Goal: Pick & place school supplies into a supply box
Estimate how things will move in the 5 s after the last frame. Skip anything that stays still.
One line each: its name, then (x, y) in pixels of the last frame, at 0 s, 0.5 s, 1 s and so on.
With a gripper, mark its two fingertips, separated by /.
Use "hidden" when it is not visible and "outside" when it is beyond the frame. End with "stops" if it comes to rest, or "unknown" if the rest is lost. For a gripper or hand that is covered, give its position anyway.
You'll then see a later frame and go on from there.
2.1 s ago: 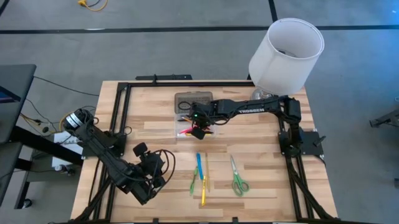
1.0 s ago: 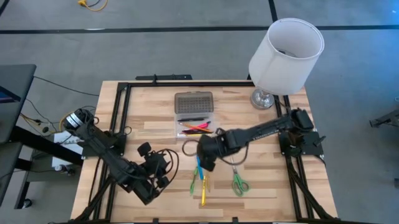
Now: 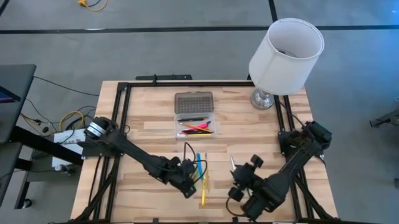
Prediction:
yellow highlighter: (203, 191) (203, 191) (203, 191) (203, 191) (203, 191) (203, 191) (203, 191) (203, 191) (216, 193) (220, 194) (220, 194)
yellow wooden pencil: (208, 172) (208, 172) (208, 172) (208, 172) (208, 172) (208, 172) (208, 172) (208, 172) (215, 170) (224, 167) (227, 166)
robot's left gripper: (190, 176)/(193, 182) (193, 176)/(197, 181) (196, 175)/(199, 180) (196, 174)/(200, 179) (196, 173)/(200, 177) (196, 172)/(200, 177) (195, 172)/(199, 177) (191, 174)/(196, 178) (193, 181)/(197, 186) (190, 181)/(193, 184) (185, 181)/(186, 182)
robot's right gripper: (231, 171)/(235, 166) (240, 186)/(242, 179) (258, 217)/(256, 207) outside outside (270, 211)/(264, 203) (272, 184)/(266, 177) (270, 178)/(264, 172) (273, 181)/(267, 174) (273, 180)/(267, 174) (269, 183)/(264, 177)

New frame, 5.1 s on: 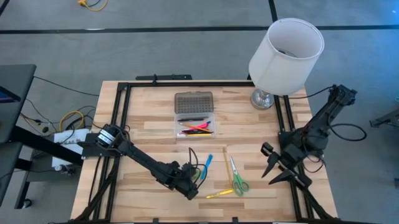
robot's left gripper: (184, 181)/(185, 182) (180, 178)/(181, 179) (178, 178)/(178, 179) (176, 177)/(178, 179) (180, 174)/(181, 177) (181, 174)/(183, 177) (182, 174)/(182, 174) (183, 173)/(183, 174) (186, 169)/(186, 169) (191, 159)/(191, 160) (195, 140)/(195, 140)
robot's right gripper: (268, 184)/(263, 178) (254, 191)/(249, 185) (232, 185)/(229, 179) (229, 179)/(226, 173) (229, 181)/(226, 175) stops

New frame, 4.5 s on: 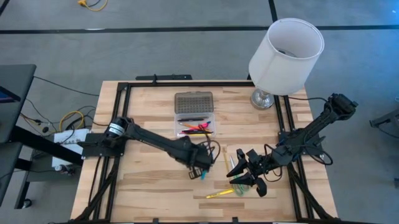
robot's left gripper: (192, 158)/(192, 159) (195, 139)/(195, 139) (194, 122)/(194, 123) (193, 117)/(193, 122) (193, 124)/(194, 131) (182, 129)/(183, 137) (178, 143)/(179, 152) (168, 151)/(170, 158) (165, 148)/(168, 155) stops
robot's right gripper: (229, 182)/(227, 177) (229, 183)/(226, 178) (224, 170)/(223, 165) (223, 163)/(222, 159) (223, 164)/(223, 160) (219, 160)/(220, 157) (217, 155)/(218, 152) (222, 160)/(223, 157) (229, 163)/(231, 161) (224, 168)/(226, 166) (225, 167)/(227, 165)

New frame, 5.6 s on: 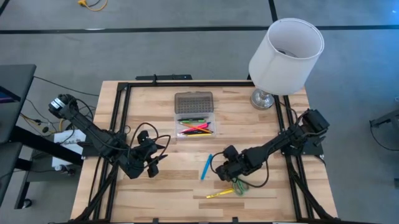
yellow wooden pencil: (228, 166) (228, 166) (228, 166) hidden hidden hidden hidden hidden hidden hidden (219, 161)
robot's right gripper: (226, 165)/(228, 164) (228, 165)/(231, 164) (228, 167)/(230, 165) (227, 168)/(228, 167) (226, 167)/(226, 167) (227, 170)/(228, 169) (227, 169)/(227, 169) (227, 169)/(227, 169) (227, 169)/(227, 169) (222, 170)/(222, 170) (217, 166)/(217, 166)

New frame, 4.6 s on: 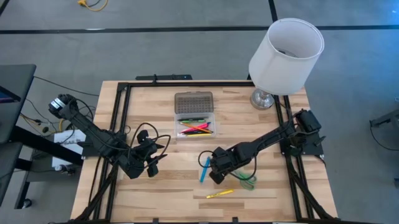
yellow wooden pencil: hidden (219, 161) (201, 130) (197, 123) stops
robot's left gripper: (165, 147)/(167, 154) (164, 147)/(166, 154) (164, 146)/(166, 153) (164, 144)/(167, 151) (164, 143)/(167, 150) (164, 143)/(167, 149) (165, 143)/(169, 149) (172, 147)/(175, 154) (188, 161)/(190, 168) (202, 165)/(204, 172) (204, 166)/(206, 172)
robot's right gripper: (221, 170)/(221, 170) (215, 162)/(215, 162) (203, 129)/(203, 129) (196, 117)/(196, 117) (197, 123)/(197, 123) (196, 125)/(198, 121) (199, 134)/(200, 130) (220, 151)/(222, 146) (242, 169)/(245, 165) (255, 186)/(258, 182) (257, 189)/(260, 186)

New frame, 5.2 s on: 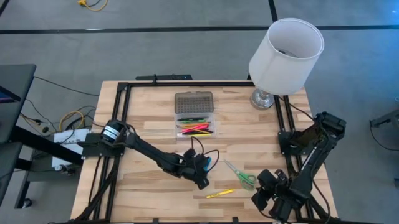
blue marker: (205, 169) (206, 170) (200, 167) (195, 168) (193, 171) stops
robot's left gripper: (205, 165)/(208, 171) (205, 165)/(208, 171) (197, 166)/(199, 172) (189, 165)/(190, 171) (184, 167)/(184, 170) (188, 168)/(187, 172) (190, 169)/(189, 174) (194, 169)/(194, 175) (192, 166)/(192, 170) stops
robot's right gripper: (257, 189)/(260, 185) (257, 190)/(260, 187) (257, 190)/(260, 187) (253, 186)/(256, 182) (248, 182)/(251, 178) (247, 183)/(250, 180) (246, 183)/(249, 179) (244, 181)/(247, 178) stops

